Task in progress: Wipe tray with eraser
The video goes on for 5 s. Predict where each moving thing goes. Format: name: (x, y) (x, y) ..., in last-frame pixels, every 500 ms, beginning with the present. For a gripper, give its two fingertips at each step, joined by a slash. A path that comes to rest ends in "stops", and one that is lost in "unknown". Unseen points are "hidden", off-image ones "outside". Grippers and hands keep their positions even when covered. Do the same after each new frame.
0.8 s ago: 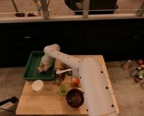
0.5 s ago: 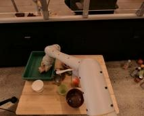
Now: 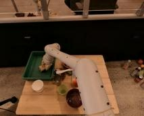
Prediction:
brown eraser: (43, 68) (42, 69) (40, 70) (39, 72) (43, 69) (42, 68) (40, 69) (38, 71) (42, 72) (44, 71) (43, 70)
robot's right gripper: (44, 69)/(43, 68) (42, 68)/(41, 67) (39, 71)/(38, 70) (41, 72)/(40, 71) (46, 70)/(45, 68) (45, 68)/(44, 67) (41, 69)/(40, 68) (40, 72)/(38, 71) (44, 73)/(42, 72) (47, 71)/(45, 70) (45, 70)/(44, 69)

